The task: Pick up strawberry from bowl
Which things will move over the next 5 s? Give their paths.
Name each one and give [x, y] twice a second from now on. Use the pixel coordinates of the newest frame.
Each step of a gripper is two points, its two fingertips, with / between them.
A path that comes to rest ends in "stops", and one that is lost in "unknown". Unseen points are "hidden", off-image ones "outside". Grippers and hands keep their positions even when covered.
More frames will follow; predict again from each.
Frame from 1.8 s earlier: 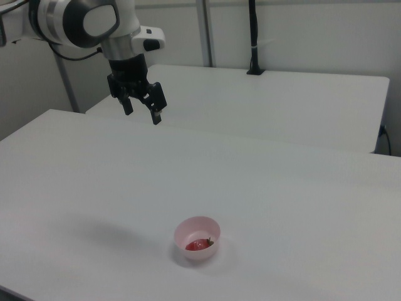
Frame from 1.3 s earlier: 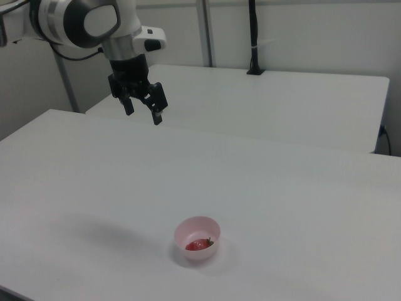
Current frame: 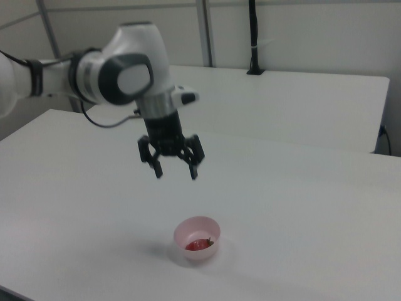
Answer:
red strawberry: [199, 245] [199, 245] [198, 245] [194, 246] [190, 247] [191, 248] [192, 249] [190, 245] [186, 244] [184, 248] [189, 249]
pink bowl: [197, 238] [197, 238] [197, 238] [197, 238] [199, 241] [199, 242] [199, 243] [196, 241] [192, 240] [190, 241] [194, 241]
gripper: [194, 178]/[162, 177] [207, 223]/[188, 218] [208, 243]/[194, 235] [206, 253]/[192, 245] [203, 252]/[196, 248] [209, 250]/[193, 241] [209, 252]/[189, 237] [204, 253]/[190, 235] [196, 251]/[189, 240] [198, 250]/[189, 243] [223, 233]/[197, 228]

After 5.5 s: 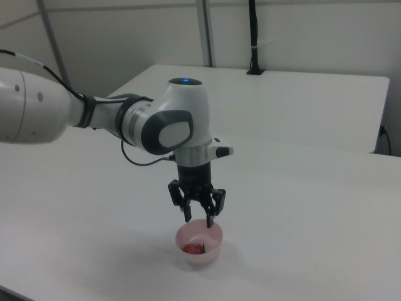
red strawberry: [194, 250] [194, 250] [194, 250] [194, 249] [196, 242] [202, 225] [216, 218] [270, 266] [284, 281] [290, 287] [292, 290]
pink bowl: [199, 241] [199, 241] [199, 241] [198, 245] [196, 249] stops
gripper: [212, 226]/[190, 221] [200, 236]/[193, 223] [198, 247]/[196, 232] [196, 258]/[193, 241] [196, 258]/[194, 248] [200, 242]/[198, 232] [224, 219]/[214, 213] [282, 271]/[266, 267] [303, 300]/[285, 295] [313, 272]/[277, 260] [237, 176]/[206, 167]

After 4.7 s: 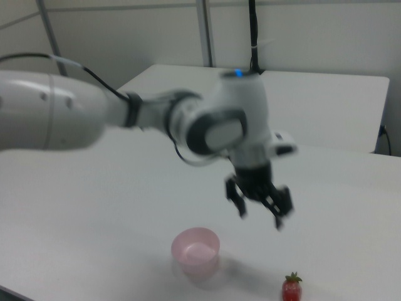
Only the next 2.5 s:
gripper: [283, 231]/[249, 221] [205, 148]/[177, 138] [158, 122]/[130, 113] [155, 117]/[127, 110] [146, 117]/[117, 112] [147, 117]/[119, 112]

